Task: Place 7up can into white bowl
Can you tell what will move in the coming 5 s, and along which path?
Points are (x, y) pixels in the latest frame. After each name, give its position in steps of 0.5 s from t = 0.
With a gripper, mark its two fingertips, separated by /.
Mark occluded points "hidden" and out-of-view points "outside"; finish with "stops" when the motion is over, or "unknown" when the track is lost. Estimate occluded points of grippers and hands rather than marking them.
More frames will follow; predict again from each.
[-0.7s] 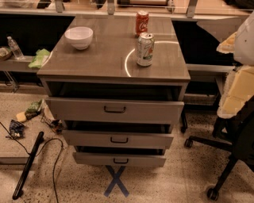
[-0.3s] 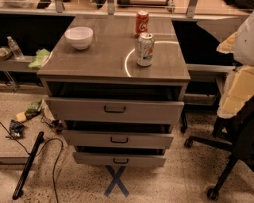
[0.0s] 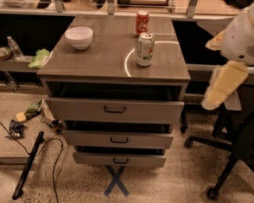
silver 7up can: (145, 50) (145, 50) (145, 50) (145, 50) (145, 50) (145, 50) (144, 50) (130, 45) (115, 28) (97, 18) (90, 17)
gripper with yellow fingers: (207, 106)/(207, 45) (179, 84)/(192, 39) (165, 73)/(185, 36) (159, 67)/(181, 35) (152, 61)/(177, 34) (140, 60)/(158, 38) (128, 59)/(139, 43) (120, 48)/(127, 37) (106, 31)/(114, 21) (87, 20)/(96, 11) (79, 18)/(88, 9)

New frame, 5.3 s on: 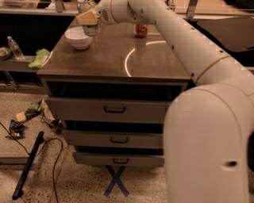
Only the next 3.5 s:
silver 7up can: (89, 17) (81, 14) (73, 10) (71, 15) (73, 22) (77, 30) stops
gripper with yellow fingers: (77, 18)/(86, 10) (69, 15)/(78, 7) (62, 12)/(70, 4) (60, 17)/(68, 9) (63, 23)/(70, 15) (60, 27)/(70, 16) (61, 26)/(74, 15) (63, 24)/(76, 14)

